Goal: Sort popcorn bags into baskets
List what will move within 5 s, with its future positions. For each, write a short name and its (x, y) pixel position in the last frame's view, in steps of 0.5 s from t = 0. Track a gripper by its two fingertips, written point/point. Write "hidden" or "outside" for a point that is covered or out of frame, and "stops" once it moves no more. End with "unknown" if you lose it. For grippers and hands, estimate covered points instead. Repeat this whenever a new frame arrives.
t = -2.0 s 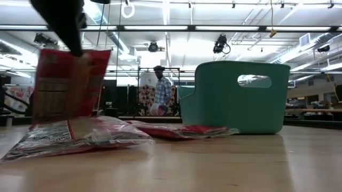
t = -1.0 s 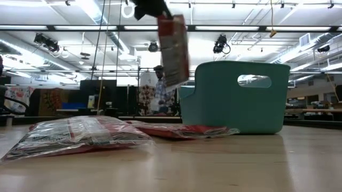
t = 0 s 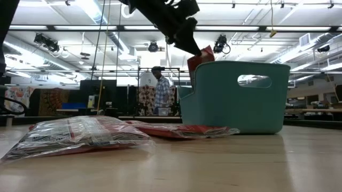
red popcorn bag: (79, 136) (79, 136) (79, 136) (79, 136) (89, 134) (99, 133) (106, 132) (104, 133) stops
robot's left gripper: (201, 53)/(201, 53) (211, 48)/(214, 45) (182, 46)/(182, 37) (81, 38)/(66, 20) outside outside (30, 121)/(15, 123) (25, 98)/(16, 93) (11, 96)/(3, 93) (25, 80)/(27, 74) (49, 96)/(53, 87)

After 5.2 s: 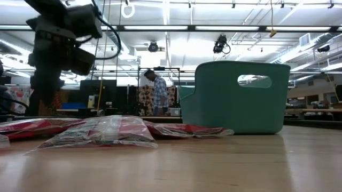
red popcorn bag: (32, 129) (32, 129) (31, 130) (30, 130) (30, 128) (29, 127) (46, 109) (106, 74) (185, 36) (215, 50) (225, 77)
robot's left gripper: (49, 106)/(52, 95) (60, 116)/(54, 107) (38, 128)/(23, 118) (22, 126)/(5, 116) (13, 132)/outside (4, 127)/(2, 126) (38, 96)/(37, 96) (101, 61)/(101, 61) (168, 33)/(167, 33) (199, 43)/(199, 43) (207, 71)/(207, 71)

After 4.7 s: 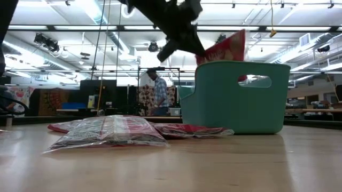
red popcorn bag: (222, 60) (227, 88) hidden hidden hidden hidden hidden hidden hidden hidden hidden
robot's left gripper: (204, 53)/(204, 53) (209, 76)/(208, 78) (214, 46)/(214, 51) (180, 7)/(180, 4) (116, 1)/outside outside outside outside outside outside outside

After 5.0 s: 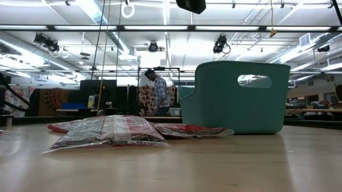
red popcorn bag: (109, 132) (109, 132) (109, 132) (109, 132) (109, 132) (109, 132) (110, 132) (116, 132) (123, 132) (123, 123) (121, 112)
red popcorn bag: (181, 131) (181, 131) (181, 131) (181, 131) (181, 131) (181, 131) (182, 131) (187, 130) (192, 130) (197, 130) (202, 131)
green plastic basket: (235, 98) (235, 98) (235, 98) (235, 98) (235, 98) (235, 98) (235, 98) (237, 98) (239, 99) (241, 99) (243, 99)
robot's left gripper: outside outside outside (18, 87)/outside (58, 93)/(49, 91) (56, 105)/(56, 99) (68, 114)/(80, 96) (66, 135)/(87, 116) (92, 136)/(109, 118) (104, 128)/(105, 127) (106, 91)/(106, 91)
robot's right gripper: outside outside outside outside (163, 7)/(163, 7) (172, 11)/(172, 11) (165, 24)/(165, 24) (162, 32)/(162, 32) (162, 32)/(162, 32) (168, 32)/(168, 32) (161, 32)/(162, 36)

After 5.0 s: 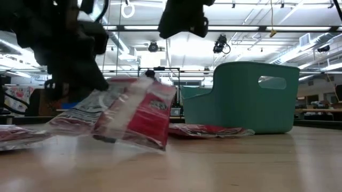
red popcorn bag: (121, 112) (128, 95) (142, 79) (162, 68) (180, 46) (204, 41) (225, 57) (245, 77) hidden hidden hidden
robot's left gripper: (106, 91)/(106, 91) (114, 66)/(114, 66) (120, 57)/(120, 57) (139, 39)/(139, 38) (130, 49)/(131, 37) (124, 34)/(124, 17) (126, 31)/(128, 15) (133, 38)/(136, 24) (132, 37)/(135, 22) (136, 41)/(138, 27) (126, 66)/(129, 55)
robot's right gripper: (161, 32)/(162, 36) (155, 34)/(160, 48) (155, 37)/(159, 48) (158, 39)/(158, 44) (179, 33)/(179, 35) (203, 31)/(203, 31) (213, 43)/(213, 42) (232, 73)/(231, 72) (257, 54)/(251, 57) (240, 16)/(238, 23) (243, 14)/(239, 18)

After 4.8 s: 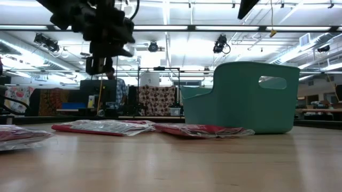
red popcorn bag: (103, 127) (103, 127) (103, 127) (103, 127) (105, 126) (119, 118) (132, 110) (147, 94) (163, 64) (179, 35) (204, 41)
red popcorn bag: (202, 131) (202, 131) (202, 131) (202, 131) (202, 130) (204, 126) (206, 122) (205, 121) (198, 125) (192, 129) (189, 131)
robot's left gripper: (132, 55)/(135, 43) (98, 78)/(102, 70) (66, 107)/(69, 102) (77, 121)/(82, 115) (80, 126)/(92, 114) (90, 132)/(99, 123) (109, 115)/(109, 115) (142, 56)/(142, 55) (157, 7)/(157, 7) outside (160, 8)/outside
robot's right gripper: (243, 12)/(240, 19) (232, 15)/(228, 17) (213, 13)/(212, 20) (209, 25)/(207, 35) (201, 22)/(200, 32) (198, 22)/(198, 32) (200, 24)/(199, 33) (194, 15)/(194, 28) (186, 9)/(186, 22) (185, 8)/(185, 16) (198, 29)/(198, 30)

